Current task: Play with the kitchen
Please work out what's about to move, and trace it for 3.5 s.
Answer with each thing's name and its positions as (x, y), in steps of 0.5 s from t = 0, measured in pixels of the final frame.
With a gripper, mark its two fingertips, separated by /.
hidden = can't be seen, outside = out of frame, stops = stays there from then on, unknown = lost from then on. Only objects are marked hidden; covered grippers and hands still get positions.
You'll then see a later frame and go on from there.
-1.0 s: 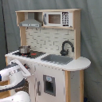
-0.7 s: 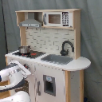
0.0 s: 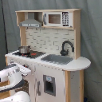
gripper: (27, 66)/(27, 66) (27, 66)/(27, 66) (27, 66)/(27, 66) (26, 66)/(29, 66) (24, 65)/(30, 66) (24, 64)/(30, 67) (21, 64)/(27, 67) (18, 64)/(24, 67)

